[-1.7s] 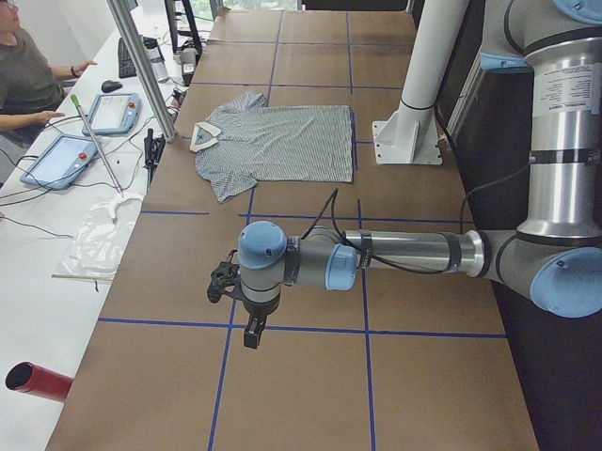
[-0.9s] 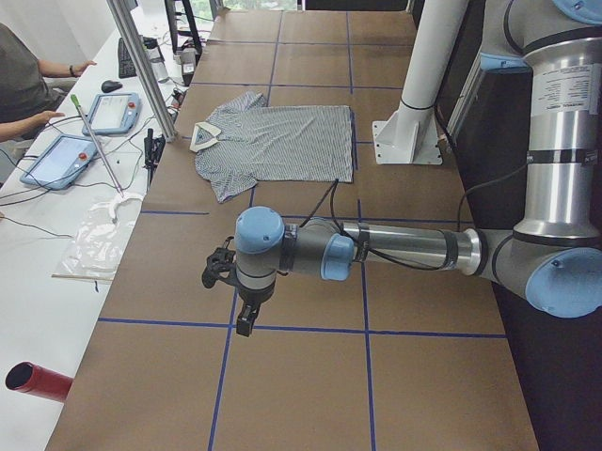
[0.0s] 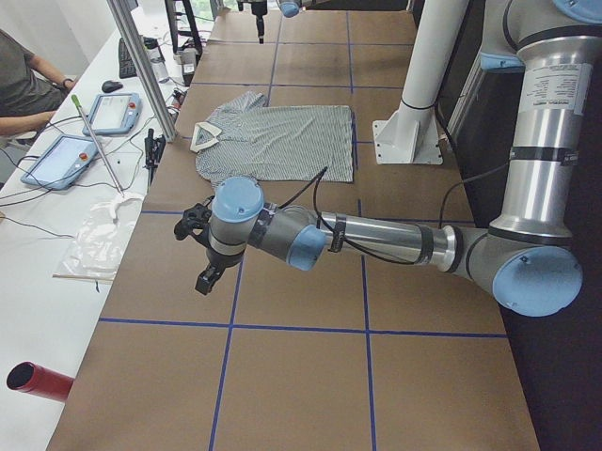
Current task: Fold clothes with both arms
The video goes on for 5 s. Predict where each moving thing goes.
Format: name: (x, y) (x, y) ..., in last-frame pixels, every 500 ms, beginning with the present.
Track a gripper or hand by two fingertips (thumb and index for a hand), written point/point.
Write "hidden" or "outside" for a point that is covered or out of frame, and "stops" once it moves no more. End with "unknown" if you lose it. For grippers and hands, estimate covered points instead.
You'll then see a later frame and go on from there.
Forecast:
hand on the left: (48, 114)/(56, 116) (47, 114)/(54, 116) (46, 115)/(53, 117) (46, 115)/(52, 117) (46, 115)/(52, 117) (46, 115)/(52, 117) (46, 115)/(52, 117) (44, 112)/(51, 116) (43, 109)/(50, 114) (39, 106)/(46, 112) (21, 102)/(28, 108)
hand on the right: (72, 88)/(79, 86) (69, 91)/(75, 90) (66, 94)/(71, 94) (65, 95)/(70, 95) (65, 95)/(70, 95) (65, 95)/(70, 95) (66, 95)/(70, 96) (58, 99)/(64, 102) (49, 103)/(57, 108) (40, 105)/(48, 112) (23, 101)/(30, 108)
robot's left gripper: (208, 289)/(229, 262) (205, 288)/(227, 260) (205, 287)/(227, 260) (206, 288)/(228, 261) (206, 288)/(228, 261) (206, 287)/(228, 260) (206, 286)/(228, 259) (211, 283)/(233, 255) (210, 282)/(232, 255) (208, 280)/(230, 252) (207, 278)/(228, 250)
robot's right gripper: (262, 43)/(261, 38) (255, 79)/(256, 71) (252, 93)/(253, 83) (250, 96)/(251, 86) (251, 98)/(251, 89) (250, 96)/(250, 93) (246, 93)/(246, 93) (249, 99)/(249, 99) (243, 112)/(243, 112) (234, 117)/(234, 117) (231, 121)/(233, 115)

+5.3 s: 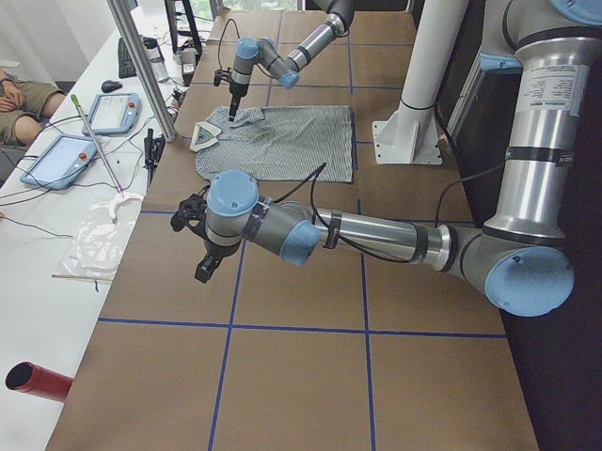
hand on the right: (13, 99)/(20, 106) (9, 97)/(15, 105) (3, 95)/(6, 100) stops
robot's left gripper: (207, 270)/(226, 241) (223, 218)/(228, 192) (234, 199)/(231, 179) (228, 202)/(224, 184) (226, 205)/(223, 188) (225, 207)/(222, 192) (223, 203)/(221, 191) (221, 196)/(221, 195) (222, 177)/(222, 177) (232, 158)/(232, 158) (229, 150)/(229, 149)
robot's right gripper: (233, 121)/(235, 111) (260, 98)/(261, 86) (282, 74)/(279, 62) (288, 71)/(284, 61) stops

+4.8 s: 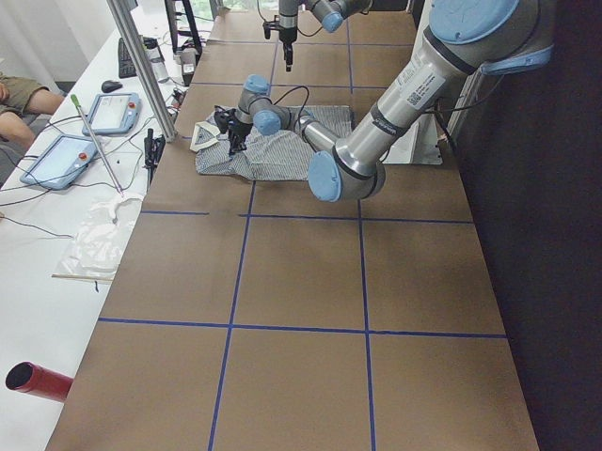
robot's left gripper: (230, 150)/(230, 149) (229, 149)/(228, 146) (237, 146)/(233, 130) (256, 152)/(254, 133) (270, 152)/(269, 133) (272, 153)/(271, 134) (273, 153)/(272, 134) (273, 152)/(272, 133) (273, 151)/(273, 133) (275, 152)/(274, 133) (314, 164)/(308, 146)
robot's right gripper: (288, 72)/(286, 62) (288, 73)/(286, 62) (288, 74)/(286, 63) (302, 90)/(304, 80) (329, 109)/(331, 98) (337, 111)/(339, 99) (343, 113)/(344, 101) (345, 113)/(346, 103) (346, 112)/(347, 109) (346, 110)/(346, 109) (345, 106)/(345, 106)

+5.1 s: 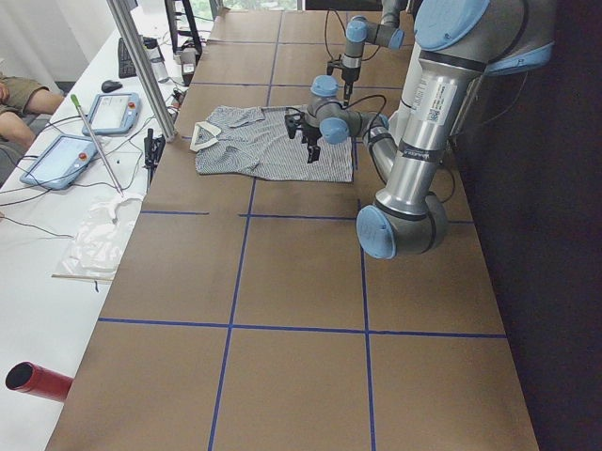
striped polo shirt: (275, 143) (275, 142) (275, 142) (276, 142) (276, 142) (276, 141) (280, 140) (292, 139) (299, 139) (292, 140) (285, 141)
robot's left gripper: (327, 167)/(320, 150) (355, 180)/(345, 164) (356, 186)/(347, 170) (353, 188)/(345, 174) (351, 183)/(347, 177) (349, 177)/(349, 177) (351, 164)/(351, 163) (373, 146)/(373, 146) (382, 141)/(382, 140) (348, 134)/(348, 134) (314, 142)/(314, 141)
robot's right gripper: (345, 106)/(345, 105) (343, 105)/(343, 105) (343, 105)/(343, 105) (342, 105)/(342, 105) (341, 104)/(341, 104) (341, 104)/(342, 103) (346, 97)/(346, 96) (363, 89)/(363, 88) (363, 86)/(363, 86) (328, 87)/(328, 87) (297, 86)/(297, 86)

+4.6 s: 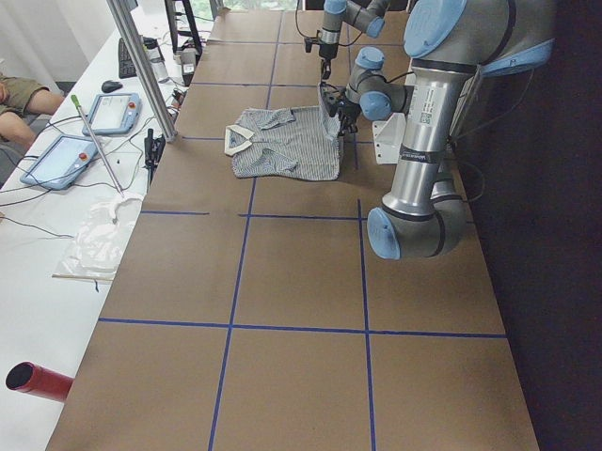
striped polo shirt: (291, 140) (285, 141) (279, 141) (273, 142) (271, 142) stops
robot's left gripper: (343, 135)/(343, 134) (310, 143)/(310, 142) (276, 160)/(276, 159) (258, 165)/(258, 164) (244, 168)/(244, 168) (238, 172)/(237, 172) (238, 168)/(238, 168) (240, 164)/(240, 164) (244, 167)/(241, 158) (249, 166)/(244, 147) (252, 160)/(246, 141)
robot's right gripper: (324, 87)/(324, 87) (293, 87)/(293, 86) (271, 91)/(271, 91) (255, 94)/(255, 94) (247, 96)/(247, 96) (245, 97)/(245, 97) (244, 96)/(244, 96) (244, 97)/(244, 97) (246, 100)/(247, 96) (262, 102)/(263, 94) (291, 106)/(293, 98)

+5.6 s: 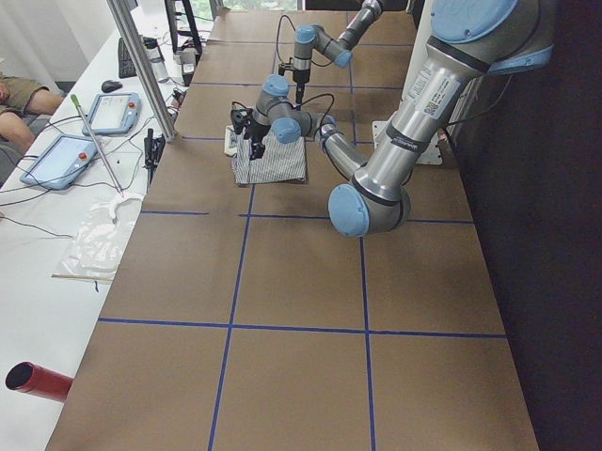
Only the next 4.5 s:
striped polo shirt: (269, 146) (269, 146) (269, 146) (269, 146) (280, 141) (299, 133) (319, 125) (329, 120) stops
robot's left gripper: (252, 160)/(246, 141) (252, 160)/(247, 142) (252, 161)/(247, 143) (253, 161)/(247, 142) (253, 160)/(248, 141) (256, 158)/(251, 139) (265, 155)/(259, 136) (299, 153)/(291, 135) (331, 157)/(321, 143) (338, 159)/(328, 147)
robot's right gripper: (298, 111)/(299, 103) (296, 111)/(297, 105) (296, 110)/(296, 109) (297, 108)/(297, 108) (321, 100)/(321, 100) (363, 89)/(363, 89) (384, 91)/(382, 88) (362, 85)/(360, 80) (348, 79)/(348, 75) (347, 79)/(346, 75)

